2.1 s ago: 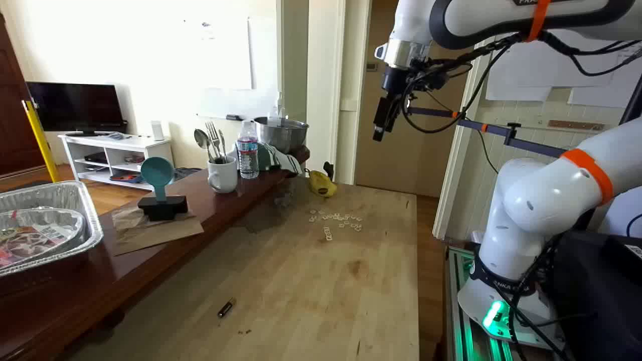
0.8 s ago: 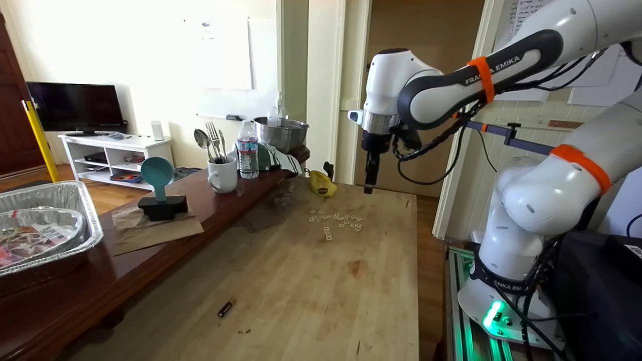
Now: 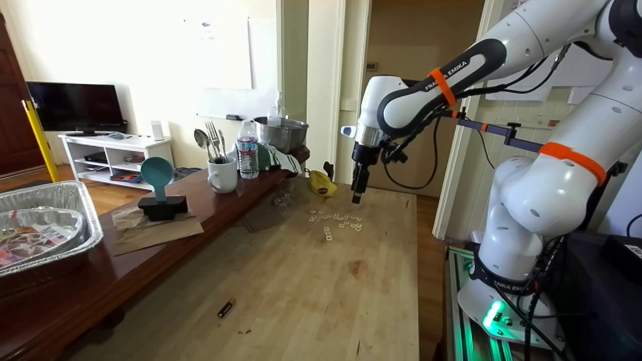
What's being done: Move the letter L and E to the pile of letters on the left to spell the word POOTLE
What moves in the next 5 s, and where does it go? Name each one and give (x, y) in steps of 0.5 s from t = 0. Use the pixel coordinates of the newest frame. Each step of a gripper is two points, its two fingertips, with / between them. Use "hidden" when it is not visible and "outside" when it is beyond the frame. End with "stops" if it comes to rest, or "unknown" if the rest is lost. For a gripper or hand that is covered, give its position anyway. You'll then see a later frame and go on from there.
gripper: (354, 191)/(356, 203) (355, 194)/(355, 206) (350, 202)/(348, 211) (346, 214)/(346, 215) (344, 218)/(344, 218) (341, 223)/(341, 223) stops

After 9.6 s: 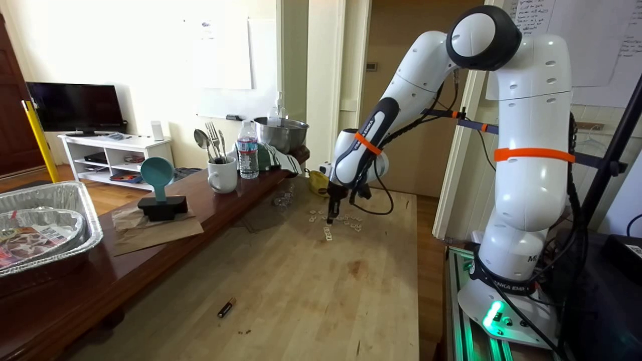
gripper: (329, 222)/(329, 223) (328, 223)/(328, 223) (326, 224)/(326, 224) (325, 225)/(325, 225) (325, 225)/(325, 225) (325, 225)/(325, 226) (327, 228)/(328, 228) (329, 229)/(329, 230) (328, 226)/(328, 226) (335, 220)/(335, 220) (341, 215)/(341, 215)

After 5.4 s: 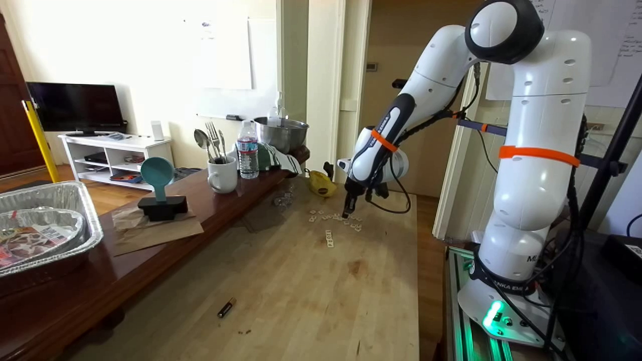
cream letter tile E: (346, 223) (346, 223) (346, 223) (345, 224) (343, 223) (339, 223) (336, 223) (334, 224) (332, 225) stops
gripper: (344, 217)/(344, 217) (347, 220)/(347, 220) (346, 221)/(346, 221) (346, 221)/(346, 221) (343, 220)/(343, 220) (340, 219)/(340, 220) (337, 220)/(337, 220) (334, 221)/(334, 221) (332, 221)/(332, 222) stops

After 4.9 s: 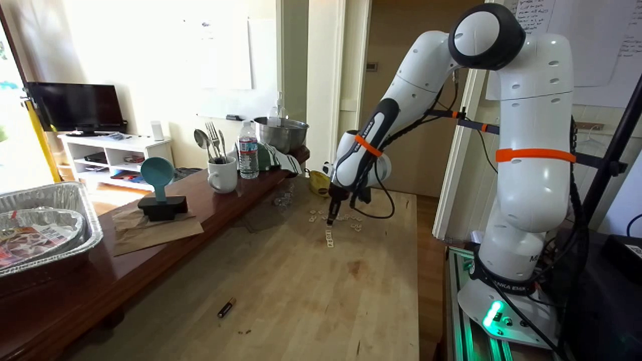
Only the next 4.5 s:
gripper: (329, 223)/(329, 224) (329, 225)/(329, 225) (328, 228)/(328, 228) (328, 228)/(328, 228) (327, 231)/(327, 231) (328, 232)/(328, 232) (327, 233)/(327, 234) (326, 226)/(326, 237) (329, 218)/(329, 234) (332, 217)/(331, 233)

